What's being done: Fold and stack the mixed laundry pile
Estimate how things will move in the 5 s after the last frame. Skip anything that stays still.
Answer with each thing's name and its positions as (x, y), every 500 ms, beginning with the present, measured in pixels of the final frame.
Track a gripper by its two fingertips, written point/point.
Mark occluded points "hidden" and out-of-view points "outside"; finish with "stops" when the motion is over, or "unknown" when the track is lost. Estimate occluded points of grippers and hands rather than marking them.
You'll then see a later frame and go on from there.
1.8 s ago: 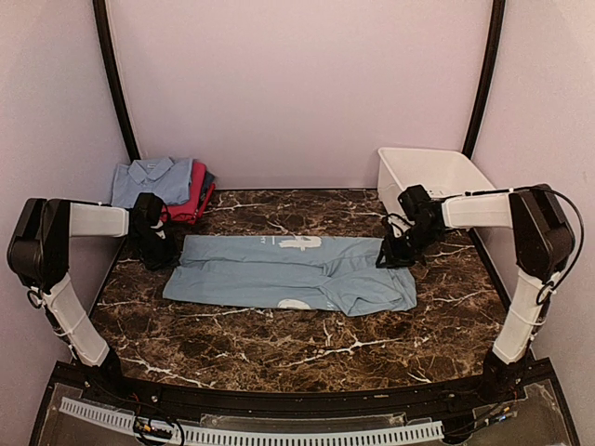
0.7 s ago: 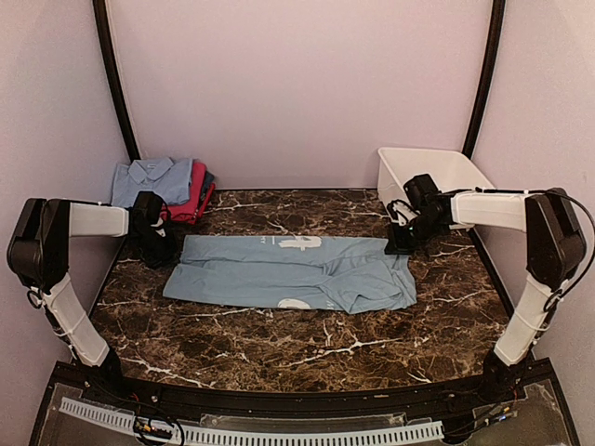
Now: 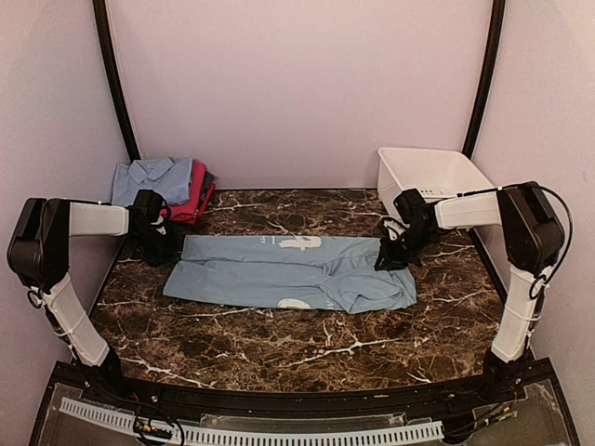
robot's left gripper: (179, 259)/(180, 258) (179, 258)/(180, 258) (180, 257)/(181, 256) (213, 222)/(229, 220) (339, 290)/(344, 302) (351, 294)/(354, 308) (351, 301)/(352, 316) (352, 301)/(352, 302) (340, 280)/(340, 280) (323, 253)/(324, 253) (314, 243)/(315, 243)
robot's right gripper: (376, 268)/(381, 268) (383, 251)/(384, 251) (382, 256)/(386, 256) (386, 243)/(401, 245) (394, 284)/(405, 287) (389, 286)/(400, 289) (388, 281)/(399, 284) (394, 279)/(394, 280) (388, 255)/(389, 255) (378, 248)/(379, 248) (369, 234)/(370, 234)

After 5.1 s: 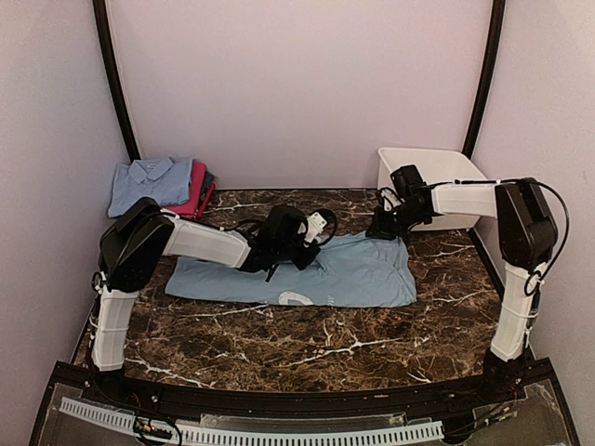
light blue printed T-shirt: (294, 269) (294, 269) (294, 269) (291, 268) (291, 268) (284, 271) (266, 288) (259, 287) (253, 281) (256, 281) (261, 282)
robot's left gripper: (314, 242)/(315, 243) (291, 239)/(304, 250) (331, 247)/(343, 253) (307, 262)/(319, 264) (250, 240)/(266, 241) (218, 264)/(231, 265) (209, 303)/(224, 303) (198, 261)/(219, 260) (196, 269)/(213, 270) (218, 314)/(220, 315) (257, 336)/(258, 336)
robot's right gripper: (367, 234)/(370, 235) (364, 215)/(376, 218) (370, 260)/(381, 262) (379, 288)/(388, 290) (380, 276)/(391, 277) (360, 272)/(370, 273) (358, 271)/(367, 271) (357, 274)/(364, 272) (331, 224)/(337, 222) (337, 176)/(348, 173) (358, 208)/(368, 206)

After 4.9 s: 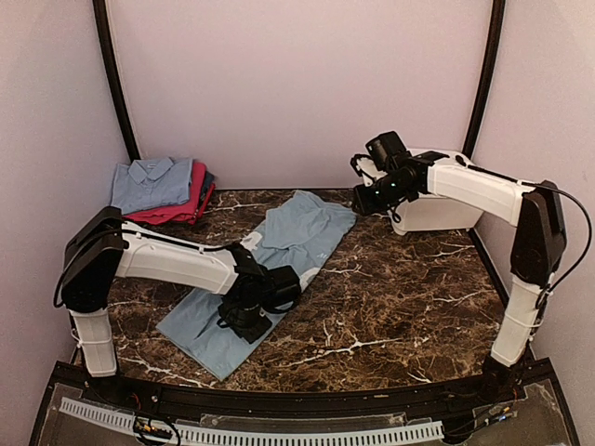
light blue printed T-shirt: (259, 282) (270, 286) (280, 291) (289, 294) (293, 288) (297, 281) (300, 277) (302, 281) (303, 285) (304, 282) (304, 267)
robot's left gripper: (244, 332)/(245, 332) (317, 349)/(318, 350) (266, 276)/(268, 276) (256, 273)/(257, 274) (250, 279)/(256, 279) (238, 329)/(249, 329) (236, 355)/(247, 354) (246, 357)/(253, 356) (250, 364)/(251, 363) (252, 354)/(253, 354) (250, 326)/(250, 326)
robot's right gripper: (354, 208)/(364, 205) (363, 208)/(373, 206) (327, 248)/(334, 247) (319, 247)/(325, 245) (331, 224)/(339, 222) (350, 280)/(361, 280) (347, 338)/(359, 339) (333, 356)/(344, 357) (341, 366)/(342, 366) (347, 357)/(348, 357) (350, 325)/(351, 325)

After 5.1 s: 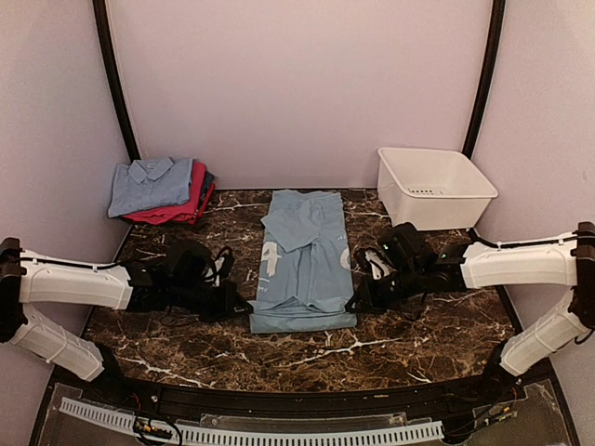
light blue printed T-shirt: (304, 264) (306, 247) (306, 245) (306, 245) (306, 252) (305, 274) (306, 281) stops
robot's left gripper: (252, 311)/(252, 311) (265, 245)/(265, 245) (258, 250)/(267, 245) (255, 238)/(266, 234) (273, 290)/(280, 289) (271, 336)/(278, 336) (232, 247)/(242, 240) (243, 260)/(252, 255) (252, 255)/(258, 251) (257, 252)/(257, 252) (277, 243)/(277, 243)
robot's right gripper: (347, 308)/(348, 308) (345, 246)/(346, 247) (336, 243)/(347, 246) (348, 235)/(357, 238) (334, 289)/(339, 290) (346, 334)/(352, 334) (332, 291)/(340, 291) (338, 287)/(346, 288) (340, 288)/(347, 289) (340, 291)/(348, 291) (343, 296)/(350, 296)

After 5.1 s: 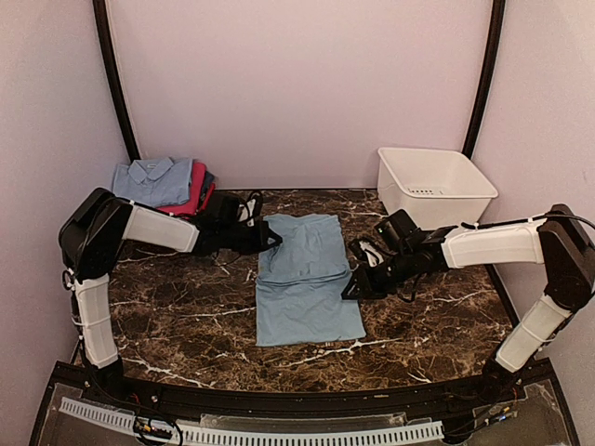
robot's left gripper: (281, 241)/(281, 241) (293, 258)/(297, 258) (283, 230)/(295, 228) (258, 278)/(267, 277) (271, 290)/(278, 290) (257, 261)/(265, 259) (272, 273)/(280, 272) (272, 284)/(279, 283) (241, 288)/(253, 286) (232, 340)/(244, 338) (251, 339)/(258, 337)
robot's right gripper: (343, 296)/(351, 297) (344, 296)/(351, 296) (347, 284)/(353, 284) (342, 285)/(346, 286) (332, 290)/(336, 291) (333, 269)/(337, 270) (344, 268)/(349, 268) (340, 302)/(344, 303) (353, 297)/(362, 299) (363, 338)/(373, 341) (351, 333)/(358, 336)

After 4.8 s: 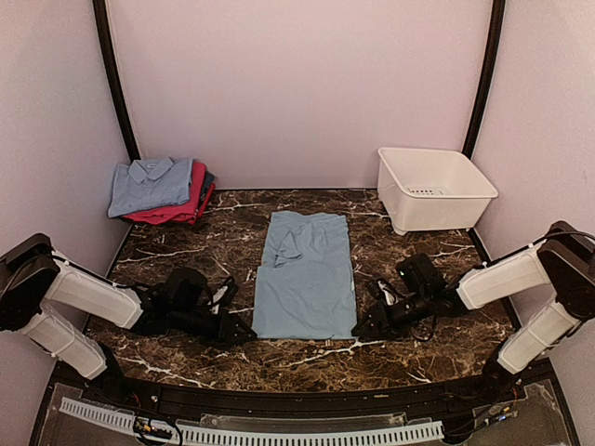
light blue printed T-shirt: (306, 277) (306, 277) (307, 279) (308, 272) (307, 260) (307, 260) (307, 307) (308, 304) (305, 283) (304, 286) (310, 317)
robot's left gripper: (246, 340)/(255, 338) (252, 340)/(254, 340) (253, 344)/(254, 344) (253, 293)/(254, 293) (263, 248)/(263, 248) (265, 267)/(265, 267) (257, 306)/(258, 306) (256, 285)/(257, 285) (256, 268)/(257, 267) (262, 284)/(262, 284) (241, 309)/(258, 310)
robot's right gripper: (353, 334)/(362, 336) (355, 336)/(356, 337) (364, 333)/(364, 333) (362, 290)/(362, 290) (352, 251)/(352, 251) (346, 267)/(347, 267) (354, 309)/(355, 309) (357, 285)/(358, 285) (346, 261)/(346, 261) (347, 286)/(347, 287) (361, 304)/(376, 306)

